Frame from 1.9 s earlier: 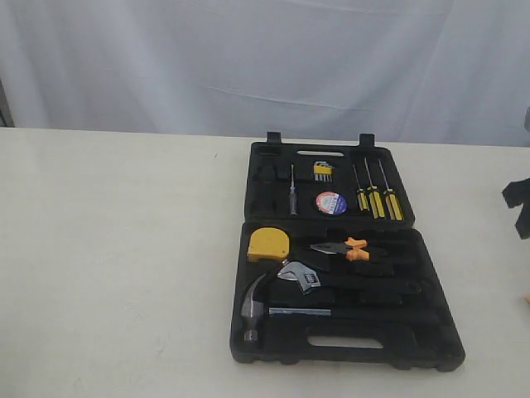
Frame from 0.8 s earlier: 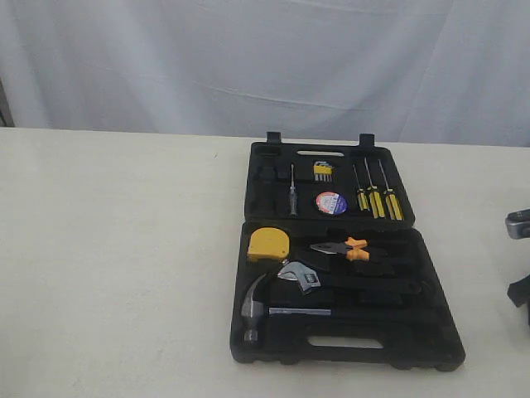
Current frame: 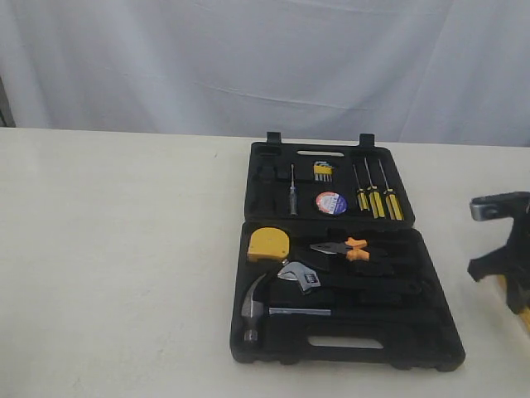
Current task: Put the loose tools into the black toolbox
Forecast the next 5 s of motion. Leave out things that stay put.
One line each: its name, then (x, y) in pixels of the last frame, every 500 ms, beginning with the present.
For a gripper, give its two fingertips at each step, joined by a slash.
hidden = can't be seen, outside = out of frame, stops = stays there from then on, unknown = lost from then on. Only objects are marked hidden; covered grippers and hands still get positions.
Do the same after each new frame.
yellow utility knife: (518, 305) (438, 247) (307, 153) (276, 174) (265, 183) stops
robot's right gripper: (517, 309)/(526, 307) (420, 227)/(428, 227) (298, 125)/(306, 125) (269, 145)/(277, 146) (253, 160)/(259, 161) (254, 166)/(260, 167) (251, 185)/(284, 183) (266, 140)/(269, 140) (272, 181)/(272, 181) (270, 174)/(270, 174) (264, 150)/(265, 150)

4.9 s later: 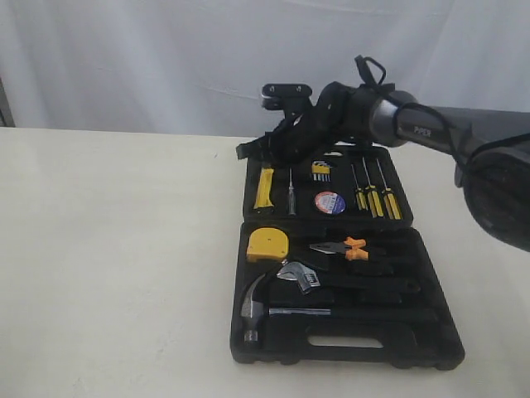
yellow utility knife: (264, 187) (264, 187) (264, 187) (264, 187) (264, 187) (264, 187) (264, 187) (264, 187) (264, 186) (265, 186) (270, 199)
black plastic toolbox: (337, 260) (336, 260) (336, 260) (336, 260) (336, 260) (336, 260) (336, 260) (336, 260) (336, 261) (335, 261) (325, 278)
robot's right gripper: (266, 165)/(267, 165) (266, 179)/(266, 179) (274, 152)/(274, 152) (324, 156)/(324, 156) (353, 269)/(353, 269) (345, 320)/(347, 313) (341, 365)/(348, 313) (338, 394)/(338, 338) (338, 368)/(339, 341) (333, 364)/(334, 344) outside/(306, 389)

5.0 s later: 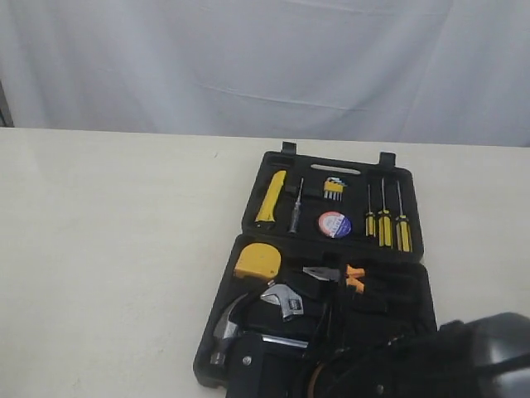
yellow utility knife: (270, 199) (274, 224) hidden hidden hidden hidden hidden hidden hidden hidden hidden
black plastic toolbox: (325, 278) (313, 294) (328, 250) (361, 256) (375, 256) (366, 255) (356, 259) (348, 262) stops
robot's right gripper: outside/(306, 389) (257, 383)/(264, 361) (285, 203)/(294, 191) (420, 181)/(431, 177) (411, 237)/(421, 234) (408, 244)/(457, 234) (399, 257)/(449, 251) (406, 252)/(455, 256) (398, 188)/(437, 194) (479, 61)/(479, 61) outside

